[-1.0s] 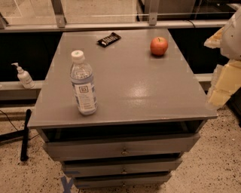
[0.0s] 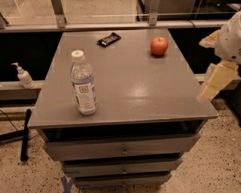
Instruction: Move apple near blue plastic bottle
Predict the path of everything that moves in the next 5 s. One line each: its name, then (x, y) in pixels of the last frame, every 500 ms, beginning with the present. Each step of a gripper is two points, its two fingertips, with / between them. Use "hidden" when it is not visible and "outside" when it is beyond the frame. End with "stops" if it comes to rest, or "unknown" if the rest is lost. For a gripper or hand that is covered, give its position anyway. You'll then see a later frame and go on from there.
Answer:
red apple: (159, 46) (159, 46) (159, 46) (159, 46) (159, 46) (158, 47) (156, 47) (154, 51) (152, 54) (142, 72) (128, 85)
robot gripper: (200, 99)/(200, 43) (184, 78)/(192, 33) (169, 61)/(186, 24) (162, 53)/(183, 24) (157, 52)/(176, 31) (152, 52)/(166, 38) (148, 51)/(154, 41) (148, 56)/(153, 44) (148, 61)/(151, 47) (140, 79)/(141, 62) (127, 92)/(127, 75)

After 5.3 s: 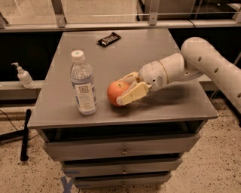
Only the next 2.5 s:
red apple: (119, 93) (116, 94) (115, 93) (112, 95) (111, 96) (110, 96)
robot gripper: (119, 101)/(117, 83) (116, 103)/(113, 83) (114, 103)/(112, 82) (111, 105)/(109, 84) (114, 108)/(111, 82) (120, 112)/(115, 77)

